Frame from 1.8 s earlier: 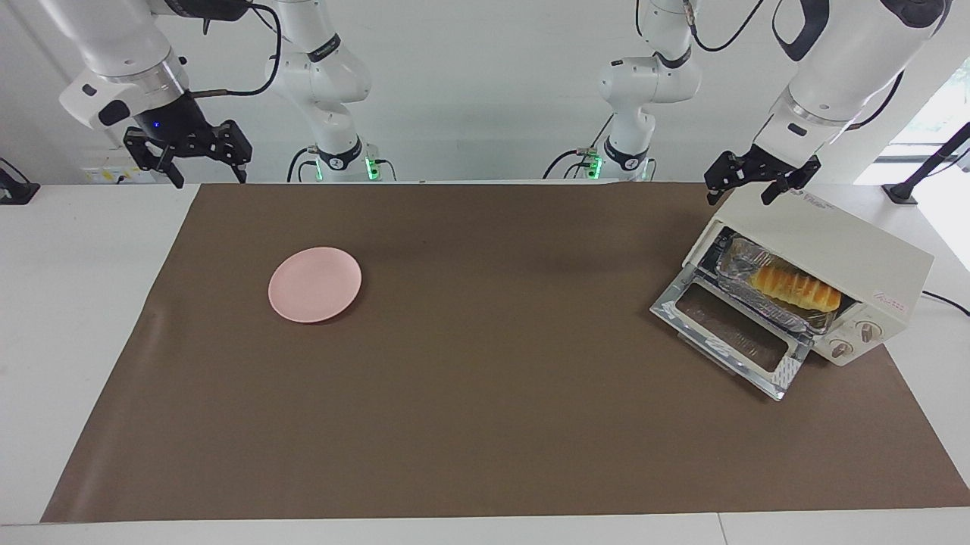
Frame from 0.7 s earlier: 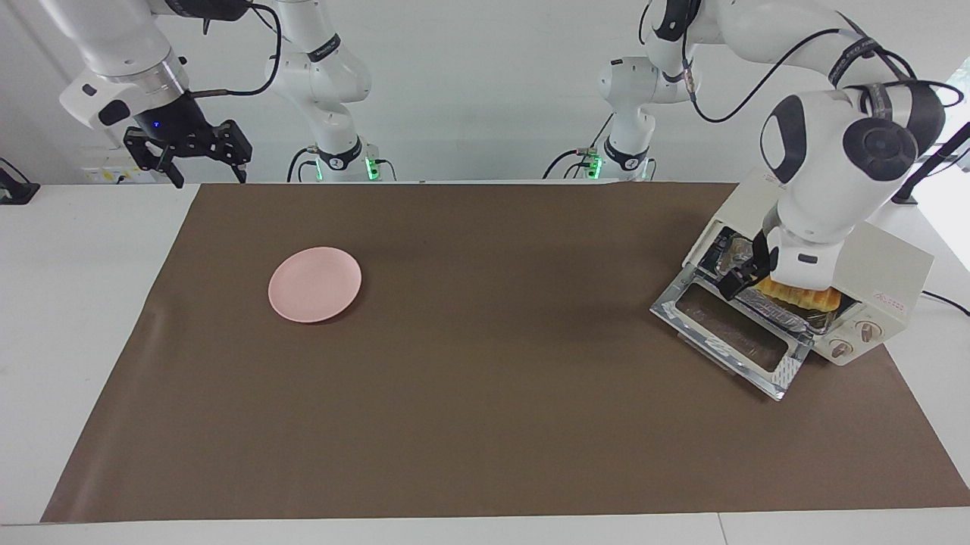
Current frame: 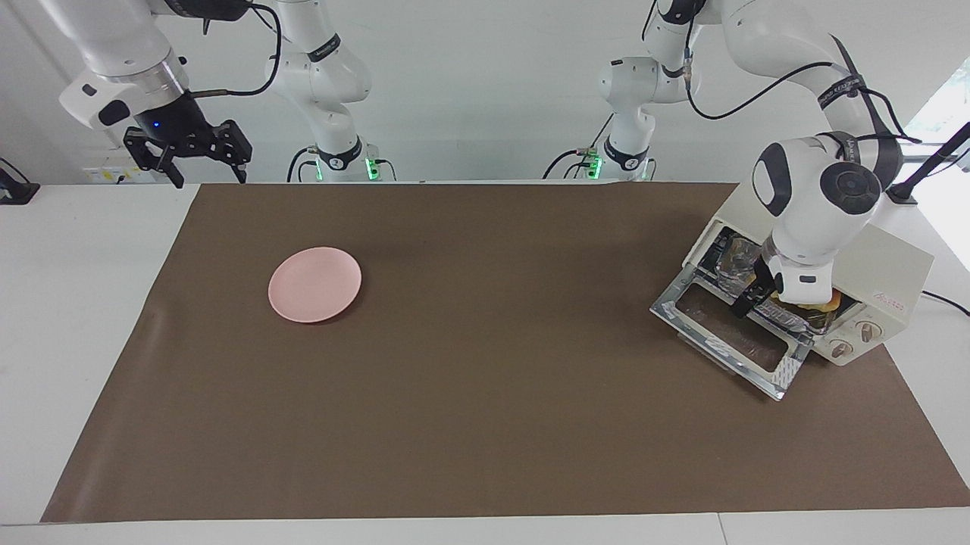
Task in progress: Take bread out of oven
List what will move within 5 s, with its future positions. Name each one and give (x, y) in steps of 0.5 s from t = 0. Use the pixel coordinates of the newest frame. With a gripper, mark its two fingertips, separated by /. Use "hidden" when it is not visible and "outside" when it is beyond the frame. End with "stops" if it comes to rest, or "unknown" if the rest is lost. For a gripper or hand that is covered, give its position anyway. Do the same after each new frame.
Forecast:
golden ridged bread loaf: (796, 288) (796, 288) (793, 294) (746, 321) (602, 325) (512, 326) (494, 332) stops
aluminium foil tray: (778, 285) (778, 285) (774, 290) (726, 311) (595, 310) (504, 309) (485, 315) stops
robot's left gripper: (742, 316)/(771, 288) (739, 320)/(759, 299) (762, 311)/(762, 310) (707, 327)/(707, 326) (545, 306)/(545, 306) (467, 313)/(468, 313) (451, 315)/(480, 314) (593, 312)/(638, 297) (702, 246)/(749, 232) (720, 208)/(765, 197) (717, 208)/(764, 200)
robot's right gripper: (183, 184)/(241, 179) (183, 184)/(241, 179) (183, 184)/(241, 179) (183, 183)/(241, 179) (183, 184)/(241, 179) (181, 183)/(240, 179) (182, 183)/(240, 179) (256, 204)/(311, 204) (367, 271)/(414, 275) (426, 308)/(469, 315) (426, 328)/(468, 335)

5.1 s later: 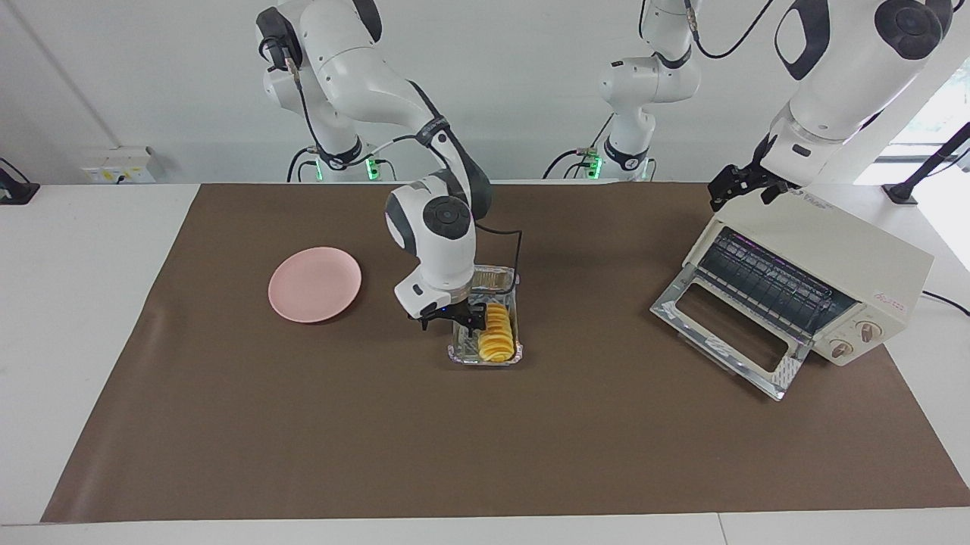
golden ridged bread loaf: (494, 332) (494, 332) (482, 338) (420, 365) (347, 403) (332, 416) stops
aluminium foil tray: (485, 315) (485, 316) (474, 320) (412, 344) (334, 385) (318, 398) stops
robot's right gripper: (426, 328)/(468, 335) (442, 331)/(462, 334) (453, 333)/(454, 333) (369, 355)/(369, 355) (297, 402)/(298, 402) (284, 420)/(285, 420) (257, 398)/(297, 393) (295, 407)/(346, 398) (302, 415)/(350, 406) (289, 407)/(339, 399) (291, 414)/(339, 406)

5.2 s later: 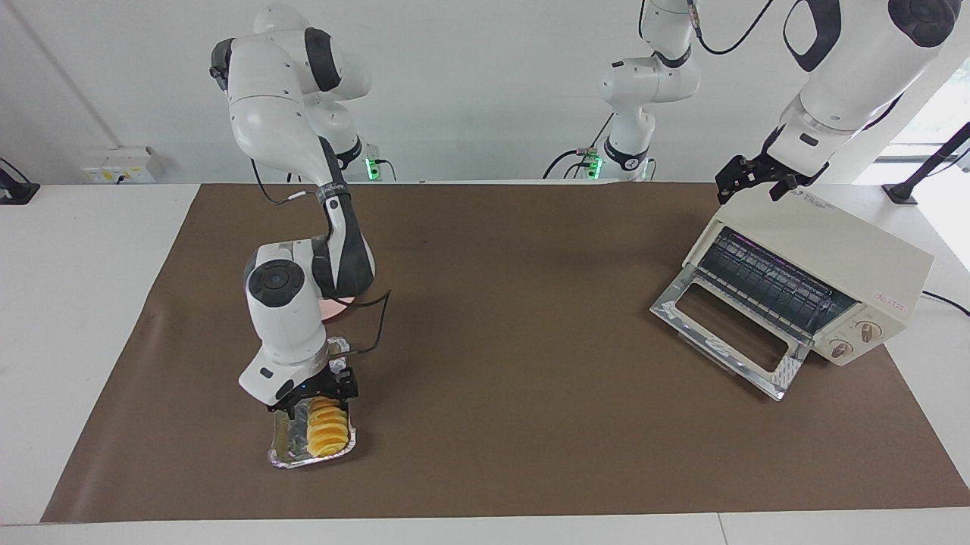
golden ridged bread loaf: (326, 421) (321, 424) (303, 402) (299, 328) (309, 282) stops
robot's right gripper: (293, 415)/(341, 407) (310, 416)/(324, 414) (294, 391)/(299, 390) (291, 310)/(296, 309) (309, 271)/(313, 270) (316, 269)/(320, 269) (306, 265)/(328, 263) (270, 248)/(316, 243) (247, 240)/(297, 233) (230, 206)/(284, 198) (204, 191)/(261, 183)

